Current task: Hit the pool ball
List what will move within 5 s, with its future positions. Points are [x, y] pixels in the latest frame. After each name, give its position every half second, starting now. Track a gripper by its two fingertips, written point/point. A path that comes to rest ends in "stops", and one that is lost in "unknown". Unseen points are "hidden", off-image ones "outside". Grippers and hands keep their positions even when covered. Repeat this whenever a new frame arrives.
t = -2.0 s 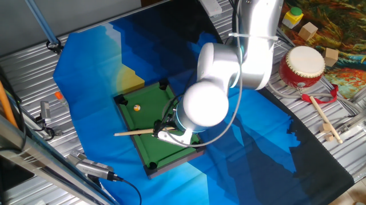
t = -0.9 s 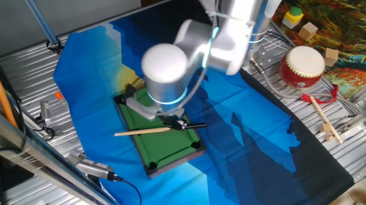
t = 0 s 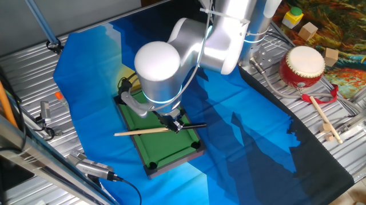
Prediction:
wooden pool cue with black handle: [161, 130] [161, 130] [161, 130] [161, 130] [161, 130] [161, 130] [161, 130] [161, 135] [162, 141] [162, 145] [162, 145]
gripper: [170, 128]/[170, 128] [170, 128]/[170, 128] [169, 128]/[169, 128] [170, 128]/[170, 128] [170, 128]/[170, 128] [175, 121]/[175, 121] [182, 122]/[182, 122] [186, 123]/[186, 123] [180, 133]/[180, 133] [177, 139]/[177, 139] [176, 139]/[176, 139]

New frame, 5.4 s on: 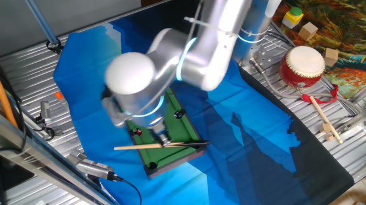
wooden pool cue with black handle: [162, 145] [162, 145] [162, 145] [162, 145] [162, 145] [161, 140] [160, 136] [166, 130] [175, 121] [185, 112] [188, 109]
gripper: [163, 139]/[163, 139] [155, 145]/[150, 139] [152, 153]/[147, 145] [158, 150]/[153, 142] [165, 153]/[160, 145] [164, 142]/[162, 139] [164, 141]/[163, 138] [169, 126]/[168, 123] [175, 119]/[174, 115] [186, 114]/[185, 111] [188, 114]/[187, 111]

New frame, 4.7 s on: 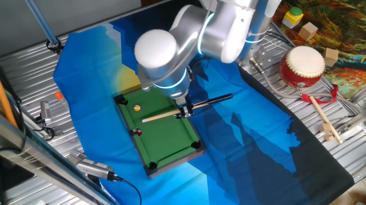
wooden pool cue with black handle: [188, 108] [188, 109] [188, 110] [183, 112] [178, 115] [178, 116] [194, 114] [196, 114] [195, 111] [192, 106] [189, 105]
gripper: [188, 113]/[187, 110] [188, 114]/[187, 111] [188, 114]/[188, 111] [186, 115]/[185, 112] [177, 118]/[176, 115] [176, 118]/[174, 115] [174, 122]/[169, 110] [173, 123]/[166, 107] [173, 115]/[170, 109] [171, 113]/[170, 110] [163, 114]/[162, 112]

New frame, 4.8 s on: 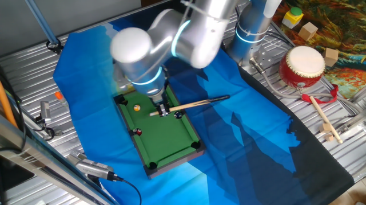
wooden pool cue with black handle: [190, 105] [187, 105] [184, 104] [181, 103] [180, 101] [178, 100] [179, 101] [180, 103] [180, 102] [181, 96] [184, 91]
gripper: [166, 113]/[165, 111] [159, 116]/[159, 114] [157, 116]/[156, 114] [156, 115]/[155, 113] [157, 115]/[155, 113] [157, 115]/[155, 113] [157, 115]/[156, 113] [156, 116]/[155, 114] [157, 114]/[156, 112] [157, 106]/[156, 104] [162, 101]/[161, 99]

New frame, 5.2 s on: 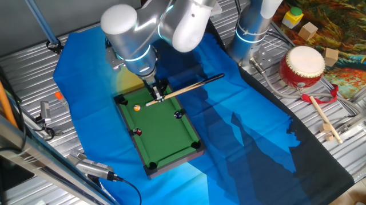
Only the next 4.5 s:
wooden pool cue with black handle: [185, 90] [174, 90] [171, 89] [169, 88] [170, 95] [166, 106] [162, 107] [159, 107] [157, 103] [156, 101]
gripper: [162, 101]/[161, 99] [150, 101]/[149, 99] [144, 100]/[143, 98] [144, 100]/[143, 98] [145, 104]/[144, 102] [138, 117]/[137, 115] [137, 118]/[137, 116] [136, 121]/[134, 116] [137, 124]/[133, 112] [138, 124]/[133, 112]

